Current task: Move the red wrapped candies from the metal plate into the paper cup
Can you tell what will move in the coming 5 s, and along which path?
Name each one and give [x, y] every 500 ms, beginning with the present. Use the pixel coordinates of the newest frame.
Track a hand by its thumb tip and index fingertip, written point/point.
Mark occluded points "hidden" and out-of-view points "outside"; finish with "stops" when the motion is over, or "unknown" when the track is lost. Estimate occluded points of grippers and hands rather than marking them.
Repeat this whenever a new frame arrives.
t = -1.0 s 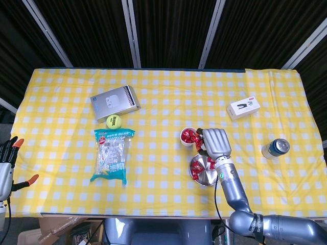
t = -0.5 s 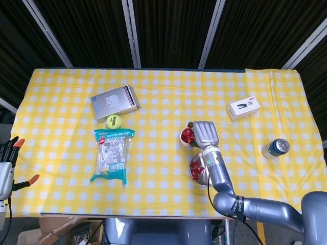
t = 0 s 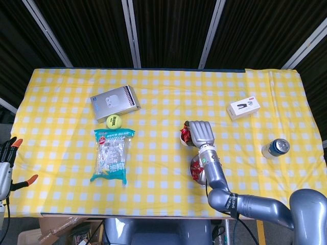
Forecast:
red wrapped candy: [185, 131] [189, 133] [192, 134] [193, 135] [193, 135] [193, 135] [193, 135] [193, 135] [193, 135] [193, 135] hidden
red wrapped candy: hidden hidden hidden hidden [211, 160] [211, 160] [212, 161] [212, 161] [208, 155] [199, 140] [188, 132]
red wrapped candy: hidden hidden hidden hidden [213, 166] [213, 166] [214, 167] [214, 164] [210, 159] [200, 143] [189, 135]
right robot hand: [186, 135]/[185, 128] [187, 136]/[184, 124] [189, 143]/[187, 126] [199, 158]/[198, 138] [210, 168]/[208, 149] [212, 171]/[212, 153] [213, 168]/[213, 156] [211, 164]/[211, 158] [207, 159]/[206, 153] [197, 143]/[197, 137] [186, 135]/[186, 129]

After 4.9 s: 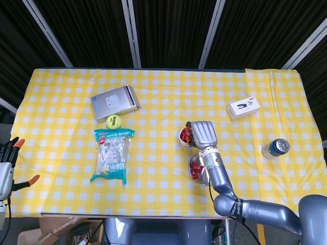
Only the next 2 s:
right robot hand: [187, 135]/[186, 129] [183, 134]/[182, 126] [185, 134]/[182, 122] [195, 136]/[192, 122] [201, 137]/[197, 121]

